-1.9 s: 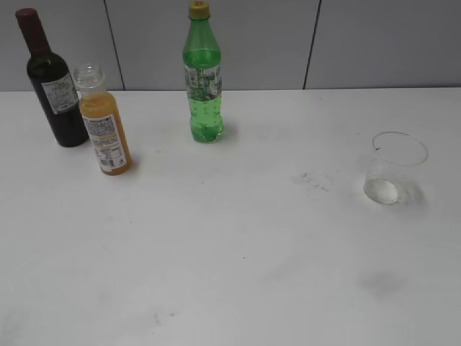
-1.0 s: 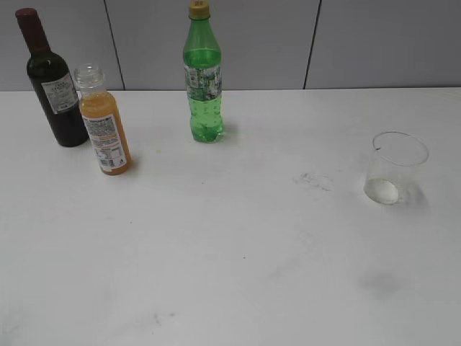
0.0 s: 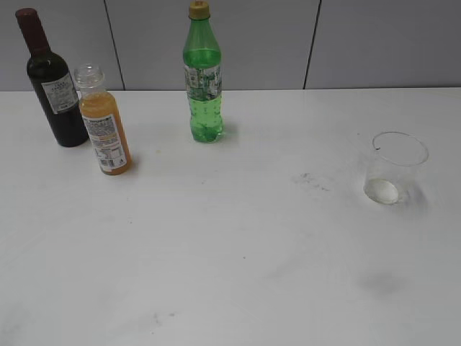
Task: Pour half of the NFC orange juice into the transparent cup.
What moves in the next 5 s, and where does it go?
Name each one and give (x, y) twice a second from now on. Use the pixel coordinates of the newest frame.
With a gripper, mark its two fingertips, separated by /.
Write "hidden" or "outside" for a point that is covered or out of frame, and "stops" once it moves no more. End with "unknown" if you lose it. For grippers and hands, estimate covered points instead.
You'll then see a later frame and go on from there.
robot's right gripper: outside outside outside outside outside outside (402, 165)/(451, 153) (418, 175)/outside (421, 170)/outside (402, 182)/(458, 178) (390, 196)/(442, 195)

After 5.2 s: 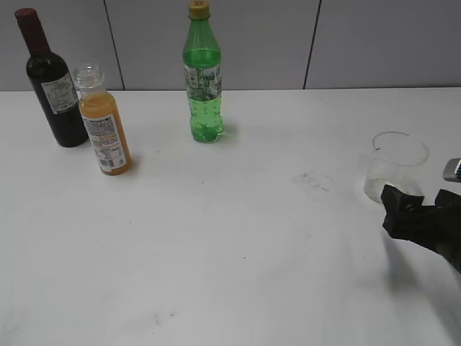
transparent cup: (393, 167) (393, 167) (393, 167) (393, 167) (393, 167) (393, 167) (393, 167) (393, 167) (390, 165) (389, 163) (385, 162)
robot's right gripper: (386, 189)/(436, 190) (368, 196)/(415, 198) (368, 189)/(413, 196) (383, 218)/(423, 224) (367, 227)/(406, 227) (369, 223)/(407, 223) (369, 189)/(416, 194) (358, 188)/(401, 189) (362, 183)/(405, 182) (350, 174)/(392, 171) (351, 171)/(386, 168)

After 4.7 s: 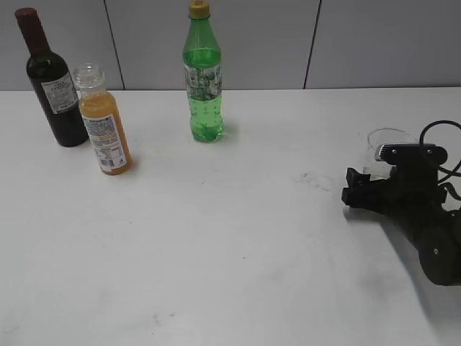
transparent cup: (388, 162) (384, 162) (350, 161) (297, 161) (246, 164) (204, 170) (197, 183) (198, 190) stops
robot's right gripper: (349, 172)/(389, 169) (352, 170)/(385, 168) (321, 175)/(351, 164) (263, 187)/(281, 160) (223, 185)/(235, 155) (172, 199)/(182, 169) (178, 219)/(186, 189) (183, 224)/(191, 191) (233, 229)/(241, 197) (276, 169)/(291, 142) (331, 106)/(362, 88)

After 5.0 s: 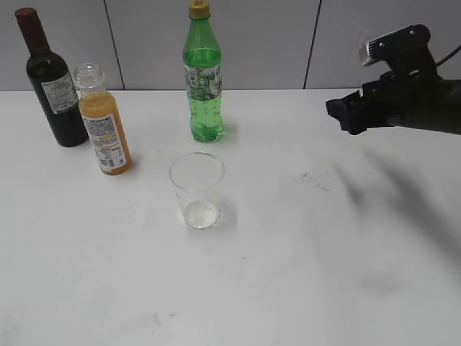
robot's right gripper: (331, 106)/(362, 88) (377, 105)/(417, 103) (448, 66)/outside outside outside outside stops

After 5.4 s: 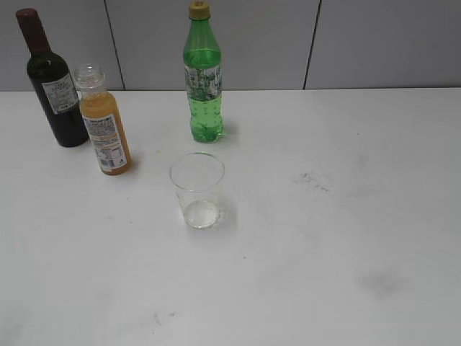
robot's left gripper: outside outside outside outside outside/(39, 94) (30, 114)/(76, 125) (65, 135)/(105, 146) (89, 130)/(125, 138) (100, 125)/(135, 130) (103, 117)/(137, 119) (104, 125)/(137, 127)

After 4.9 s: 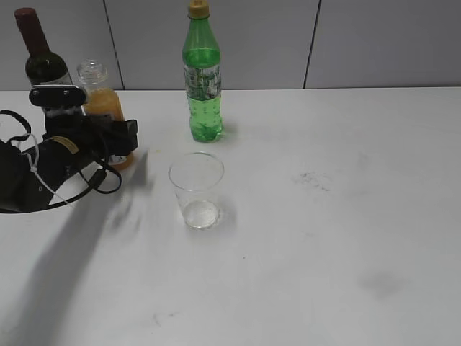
orange juice bottle: (106, 118) (104, 117) (101, 118) (89, 118) (63, 124) (43, 147) (44, 157) (67, 154) (90, 141) (99, 134) (104, 130)
robot's left gripper: (104, 124)/(137, 127) (105, 125)/(137, 127) (106, 127)/(132, 129) (102, 119)/(129, 123) (62, 140)/(93, 146) (46, 155)/(79, 165) (42, 153)/(75, 168) (64, 155)/(93, 175) (87, 139)/(113, 163) (95, 123)/(116, 152) (97, 117)/(113, 149)

